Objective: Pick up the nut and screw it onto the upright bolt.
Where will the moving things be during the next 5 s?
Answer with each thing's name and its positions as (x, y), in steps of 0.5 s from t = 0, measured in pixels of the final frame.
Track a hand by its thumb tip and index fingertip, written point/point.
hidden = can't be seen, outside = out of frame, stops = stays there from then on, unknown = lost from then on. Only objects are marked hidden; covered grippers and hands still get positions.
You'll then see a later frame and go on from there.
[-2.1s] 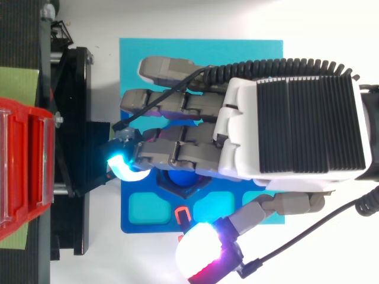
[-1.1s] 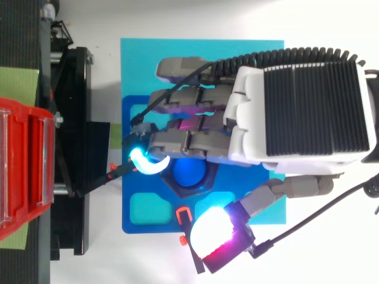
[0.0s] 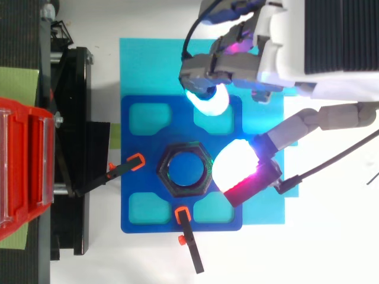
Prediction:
five-fingered robot hand: (231, 163)/(209, 104) (221, 180)/(170, 109) (218, 193)/(151, 117) (223, 198)/(162, 128) (223, 201)/(173, 134) (224, 196)/(192, 137) (225, 191)/(212, 140) (243, 168)/(211, 105) (237, 173)/(175, 104) (221, 194)/(149, 132) (218, 201)/(149, 144)

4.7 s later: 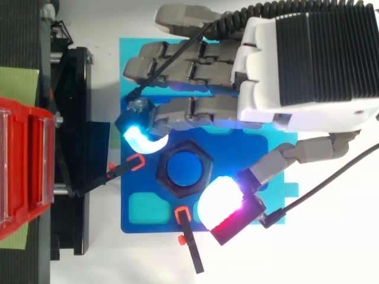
five-fingered robot hand: (217, 201)/(146, 141) (219, 201)/(152, 145) (219, 201)/(166, 135) (226, 181)/(209, 133) (235, 160)/(198, 104) (229, 186)/(156, 114) (228, 202)/(155, 134) (223, 211)/(154, 146) (217, 208)/(159, 144) (219, 201)/(174, 137) (231, 166)/(216, 122)

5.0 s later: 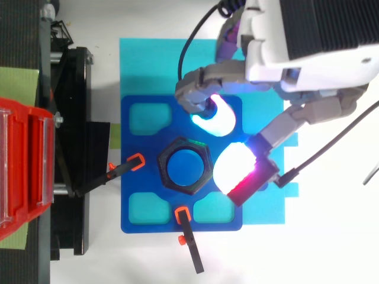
five-fingered robot hand: (231, 166)/(216, 122) (256, 134)/(198, 70) (223, 195)/(146, 143) (208, 235)/(134, 184) (203, 233)/(132, 183) (197, 231)/(130, 182) (199, 215)/(142, 164) (205, 194)/(156, 143) (215, 169)/(172, 121) (224, 145)/(188, 98) (222, 141)/(164, 87)

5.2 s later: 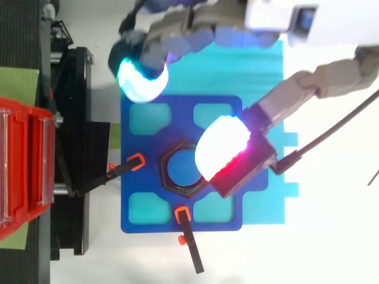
five-fingered robot hand: (219, 146)/(143, 86) (203, 199)/(127, 150) (212, 218)/(139, 171) (226, 216)/(148, 172) (226, 208)/(153, 161) (240, 170)/(190, 124) (259, 136)/(221, 90) (258, 141)/(194, 89) (228, 195)/(153, 146) (228, 207)/(152, 154) (220, 214)/(142, 159)

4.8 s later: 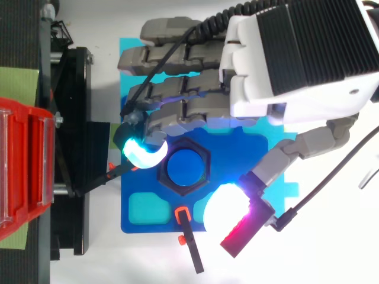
five-fingered robot hand: (223, 211)/(145, 156) (215, 219)/(136, 165) (204, 221)/(131, 169) (206, 204)/(150, 152) (207, 186)/(169, 134) (211, 172)/(164, 115) (216, 160)/(141, 94) (214, 170)/(137, 108) (211, 186)/(137, 132) (208, 198)/(140, 151) (208, 195)/(150, 149)

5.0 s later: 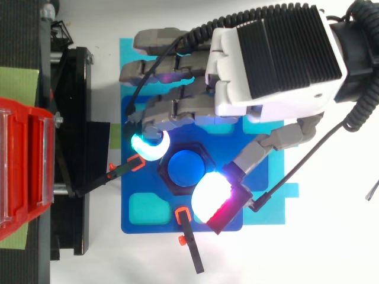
five-fingered robot hand: (208, 195)/(150, 149) (213, 186)/(171, 132) (216, 172)/(182, 122) (219, 160)/(166, 105) (210, 182)/(129, 130) (211, 196)/(134, 150) (214, 193)/(152, 148) (215, 182)/(173, 136) (217, 172)/(195, 125) (215, 181)/(175, 134) (213, 191)/(155, 143)

